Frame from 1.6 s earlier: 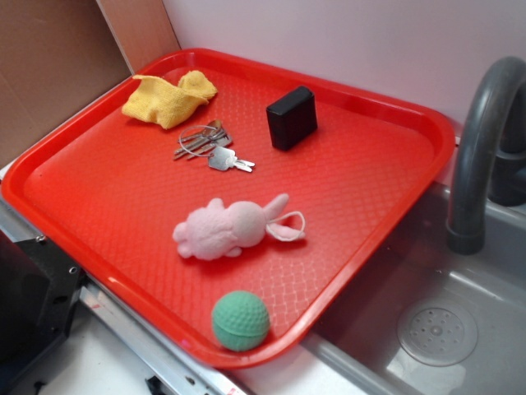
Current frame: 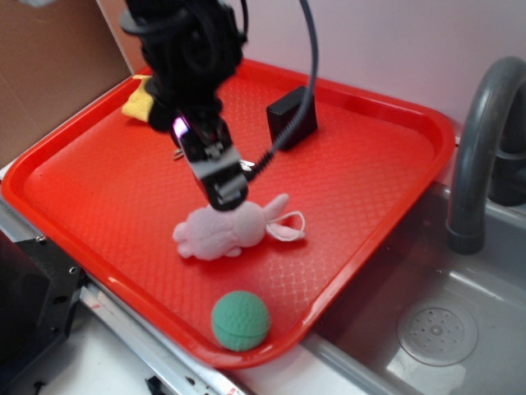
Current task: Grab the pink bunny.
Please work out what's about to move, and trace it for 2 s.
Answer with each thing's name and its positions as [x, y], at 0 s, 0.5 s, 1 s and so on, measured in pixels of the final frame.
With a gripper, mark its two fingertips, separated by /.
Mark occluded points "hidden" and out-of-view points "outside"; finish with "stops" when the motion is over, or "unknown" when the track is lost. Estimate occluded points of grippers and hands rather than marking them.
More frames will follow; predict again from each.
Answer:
pink plush bunny: [232, 229] [231, 230] [228, 231] [213, 163] [200, 94]
robot's right gripper: [203, 141]/[234, 182] [218, 192]/[249, 238] [224, 220]/[250, 260] [218, 186]/[241, 214] [163, 36]/[193, 46]

